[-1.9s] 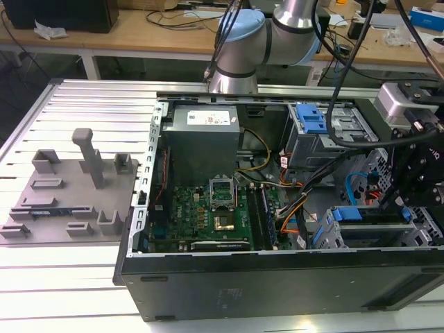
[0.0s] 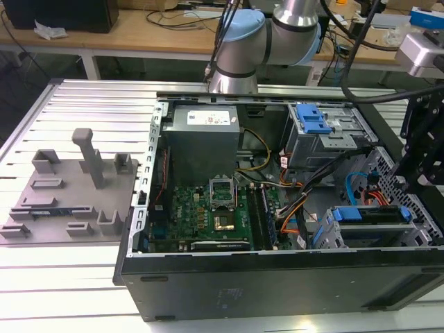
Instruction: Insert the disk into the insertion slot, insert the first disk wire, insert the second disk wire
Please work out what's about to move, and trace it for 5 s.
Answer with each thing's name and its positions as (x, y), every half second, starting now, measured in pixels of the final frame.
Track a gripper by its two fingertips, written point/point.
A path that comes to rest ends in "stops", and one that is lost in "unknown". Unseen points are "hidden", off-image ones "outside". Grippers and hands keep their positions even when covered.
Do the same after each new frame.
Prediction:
gripper: (404, 174)/(413, 190) (405, 174)/(414, 190) (405, 174)/(414, 190) (405, 174)/(414, 190) (405, 174)/(414, 190) (405, 174)/(414, 190) (401, 171)/(411, 185) (398, 170)/(408, 182) (396, 166)/(406, 177) (390, 164)/(401, 174) (383, 164)/(393, 173)

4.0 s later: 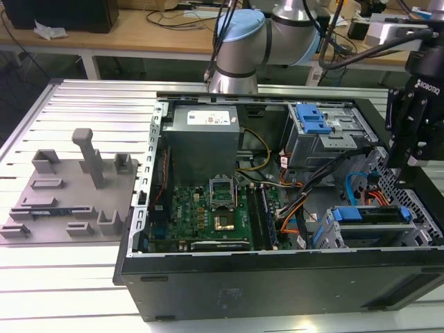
gripper: (396, 166)/(406, 177) (390, 164)/(401, 174) (383, 164)/(393, 173) (377, 168)/(386, 177) (377, 172)/(386, 181) (372, 170)/(381, 179) (372, 172)/(381, 180) (372, 172)/(381, 180) (373, 174)/(378, 178) stops

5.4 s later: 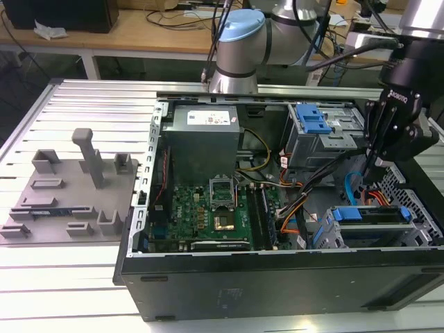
gripper: (372, 176)/(374, 178) (372, 178)/(374, 180) (372, 177)/(374, 180) (371, 174)/(373, 177) (368, 168)/(369, 171) (368, 168)/(369, 171) (367, 167)/(369, 170) (368, 168)/(369, 171) (372, 177)/(374, 180) (377, 186)/(379, 190) (381, 194)/(383, 198)

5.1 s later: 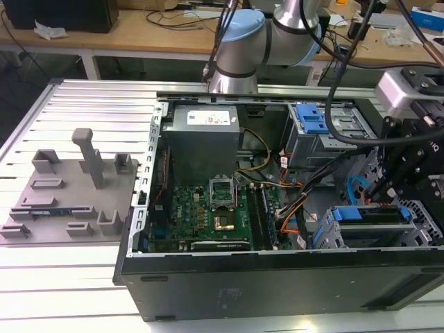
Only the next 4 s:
gripper: (381, 194)/(383, 198) (381, 197)/(383, 200) (382, 199)/(384, 203) (383, 201)/(385, 204) (382, 202)/(384, 205) (382, 203)/(384, 206) (382, 203)/(384, 207) (381, 205)/(383, 209) (377, 205)/(381, 213)

